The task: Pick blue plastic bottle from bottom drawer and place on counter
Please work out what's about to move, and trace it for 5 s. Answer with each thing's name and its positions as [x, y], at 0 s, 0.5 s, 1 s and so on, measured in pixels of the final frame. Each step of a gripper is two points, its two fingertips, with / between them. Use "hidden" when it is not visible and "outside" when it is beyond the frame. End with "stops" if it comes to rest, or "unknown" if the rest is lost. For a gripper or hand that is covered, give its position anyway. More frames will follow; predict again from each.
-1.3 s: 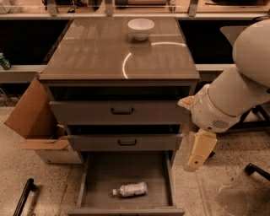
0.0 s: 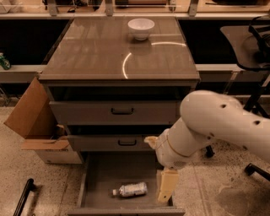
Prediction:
robot gripper with yellow fingers: [145, 140]/[161, 202] [137, 154]/[149, 211] [137, 154]/[149, 209] [140, 156]/[151, 205] [142, 160]/[151, 204] [142, 161]/[151, 204] [143, 162]/[150, 202] [140, 165]/[147, 203] [137, 167]/[143, 202] [135, 168]/[140, 202] [134, 169]/[138, 202]

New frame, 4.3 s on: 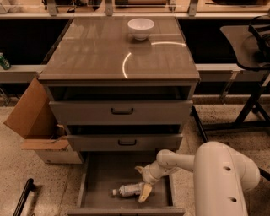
clear plastic bottle with blue label: [131, 190] [131, 190] [131, 190] [131, 190] [131, 190] [131, 190] [132, 192] [136, 189] [143, 184] [147, 182] [148, 181]
robot gripper with yellow fingers: [135, 167]/[140, 202] [134, 169]/[139, 202] [133, 170]/[137, 203] [132, 170]/[135, 203] [130, 173]/[134, 202] [129, 178]/[132, 200] [130, 184]/[131, 198] [134, 182]/[136, 196] [142, 175]/[144, 191] [146, 174]/[149, 190] [148, 173]/[151, 189]

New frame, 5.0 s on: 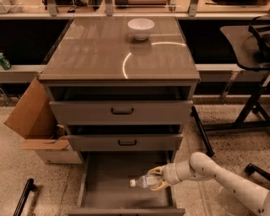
clear plastic bottle with blue label: [148, 181] [153, 175] [158, 163] [163, 153] [166, 152] [173, 142] [181, 127] [187, 104] [183, 89] [179, 75] [169, 66]
robot gripper with yellow fingers: [148, 173]/[151, 189] [152, 166]/[157, 184] [157, 153]/[163, 172] [162, 142]/[168, 162] [165, 140]/[171, 162] [171, 130]/[178, 153] [179, 113]/[187, 140] [184, 89]/[189, 118] [179, 75]/[186, 103] [174, 61]/[182, 88] [165, 53]/[174, 77]

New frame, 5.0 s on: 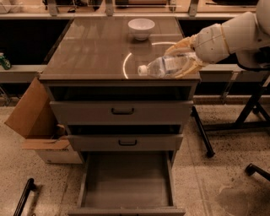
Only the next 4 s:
clear plastic bottle with blue label: [169, 66] [157, 64] [153, 62] [153, 59] [153, 56] [154, 53] [155, 50] stops
robot gripper with yellow fingers: [165, 53]/[174, 77] [154, 52]/[161, 73] [148, 50]/[154, 70] [148, 48]/[152, 66] [149, 44]/[152, 63] [150, 40]/[152, 59] [151, 37]/[152, 56] [159, 23]/[157, 66] [168, 18]/[166, 68]

